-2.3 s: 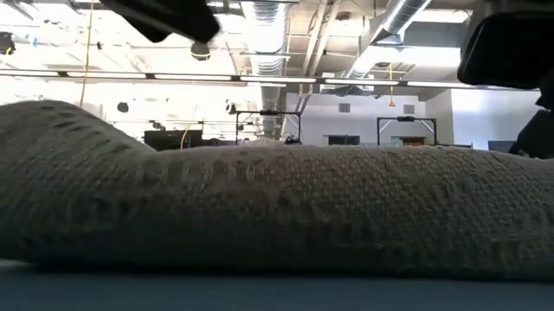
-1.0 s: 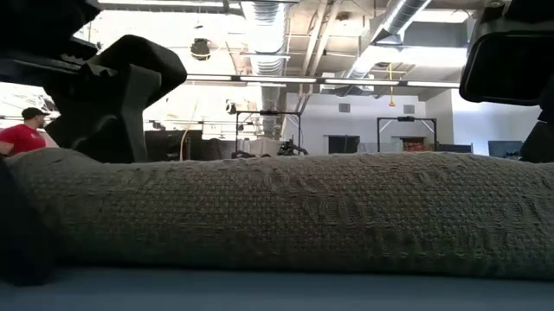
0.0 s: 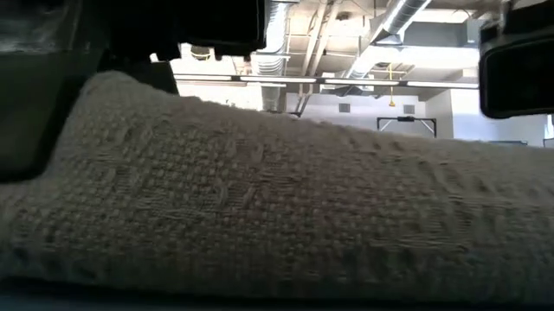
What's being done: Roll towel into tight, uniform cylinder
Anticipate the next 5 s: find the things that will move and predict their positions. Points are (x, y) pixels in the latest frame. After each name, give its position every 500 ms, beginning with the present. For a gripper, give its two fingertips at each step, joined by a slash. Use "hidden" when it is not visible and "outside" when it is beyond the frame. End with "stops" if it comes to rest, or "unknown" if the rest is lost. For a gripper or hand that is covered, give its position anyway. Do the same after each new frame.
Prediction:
rolled gray woven towel: (268, 204) (268, 226) (268, 222) (270, 226) (272, 230) (269, 228) (264, 225) (261, 225) stops
left gripper: (17, 180)/(74, 177) (0, 200)/(95, 186) (102, 87)/(113, 69) (158, 151)/(168, 132) (215, 214)/(223, 194) (256, 236)/(259, 217) (266, 234)/(266, 215) (276, 232)/(273, 213) (272, 216)/(269, 198) (246, 135)/(247, 124) (198, 96)/(202, 84)

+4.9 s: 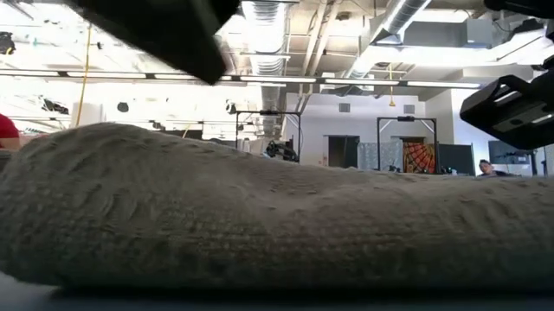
rolled gray woven towel: (260, 222) (267, 217) (293, 222) (326, 222) (304, 194) (268, 159) (273, 216) (277, 200) (288, 210) (285, 226) (282, 229)
left gripper: (216, 82)/(218, 69) (125, 153)/(139, 141) (145, 225)/(158, 211) (144, 253)/(172, 230) (125, 168)/(162, 159) (104, 56)/(147, 69) (106, 155)/(149, 156) (144, 112)/(159, 106) (291, 159)/(288, 149) (298, 203)/(293, 191) (280, 209)/(278, 195)

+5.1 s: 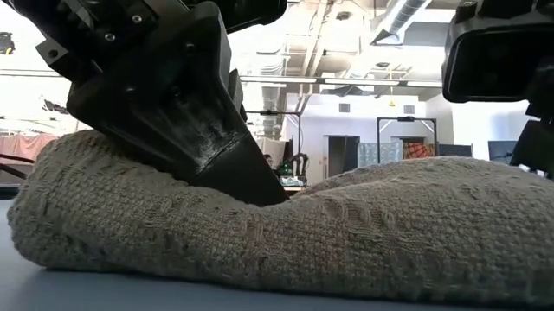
rolled gray woven towel: (281, 230) (276, 228) (270, 226) (264, 224) (249, 225) (249, 218) (256, 210) (259, 211) (257, 208) (253, 204) (249, 197)
left gripper: (276, 210)/(275, 196) (280, 209)/(278, 196) (283, 209)/(280, 195) (287, 208)/(282, 194) (250, 202)/(257, 187) (242, 143)/(210, 137) (205, 105)/(176, 108) (98, 152)/(184, 155) (58, 152)/(160, 160) (35, 140)/(128, 154) (22, 124)/(106, 144)
right gripper: outside outside outside (552, 216)/(532, 199) (552, 222)/(535, 202) (552, 212)/(535, 199) (552, 202)/(528, 197) (552, 210)/(517, 202) (552, 203)/(518, 197) (552, 193)/(522, 190) (552, 187)/(524, 186)

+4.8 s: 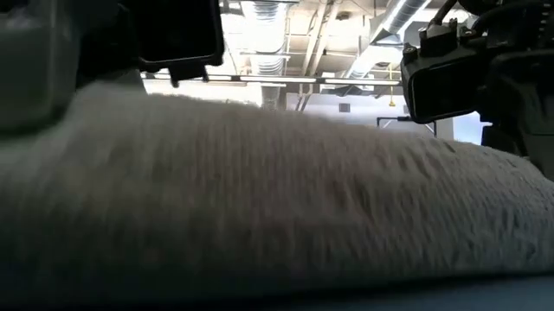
rolled gray woven towel: (251, 202) (246, 190) (243, 182) (244, 193) (246, 204) (266, 215) (255, 213) (241, 203) stops
left gripper: (22, 132)/(108, 151) (22, 112)/(103, 134) (20, 99)/(92, 124) (12, 121)/(56, 137) (3, 143)/(19, 150) (0, 164)/(43, 168) (0, 162)/(53, 166) (0, 143)/(35, 147) (26, 120)/(56, 118) (58, 97)/(87, 88) (90, 75)/(119, 58)
right gripper: (552, 187)/(524, 186) outside outside outside (552, 246)/(515, 199) (552, 211)/(518, 186) (512, 206)/(481, 195) (481, 216)/(458, 206) (476, 218)/(454, 207) stops

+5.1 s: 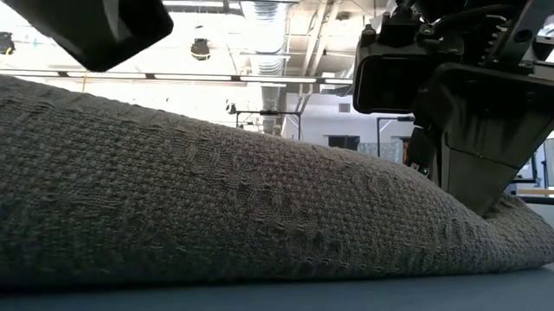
rolled gray woven towel: (238, 200) (239, 203) (247, 214) (229, 219) (238, 214) (212, 216) (186, 218) (160, 219) (225, 201) (228, 204) (225, 199)
left gripper: (97, 70)/(126, 52) (22, 92)/(48, 83) (0, 164)/(17, 160) (0, 173)/(0, 173) outside outside outside outside outside outside outside
right gripper: (474, 218)/(453, 207) (475, 218)/(453, 208) (472, 219)/(451, 209) (440, 222)/(422, 209) (454, 140)/(424, 144) (425, 178)/(397, 167) (395, 216)/(370, 190) (365, 254)/(344, 213) (512, 215)/(454, 198) (469, 195)/(429, 191) (449, 192)/(416, 190)

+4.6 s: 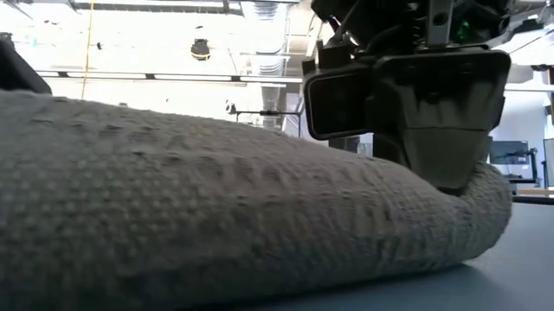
rolled gray woven towel: (225, 206) (225, 198) (225, 197) (224, 200) (196, 204) (177, 217) (177, 226) (177, 228) (177, 229) (174, 229) (158, 225)
left gripper: outside outside (176, 34)/(195, 13) (284, 125)/(278, 115) (349, 199)/(330, 192) (297, 214)/(287, 202) (264, 220)/(259, 206) (263, 223)/(258, 208) (263, 225)/(258, 209) (259, 226)/(254, 210) (197, 158)/(202, 142)
right gripper: (451, 192)/(417, 190) (448, 192)/(416, 190) (448, 192)/(415, 190) (447, 192)/(415, 190) (420, 191)/(400, 187) (425, 121)/(405, 106) (417, 133)/(390, 108) (418, 187)/(367, 145) (427, 206)/(348, 140) (383, 232)/(329, 168) (353, 216)/(332, 181)

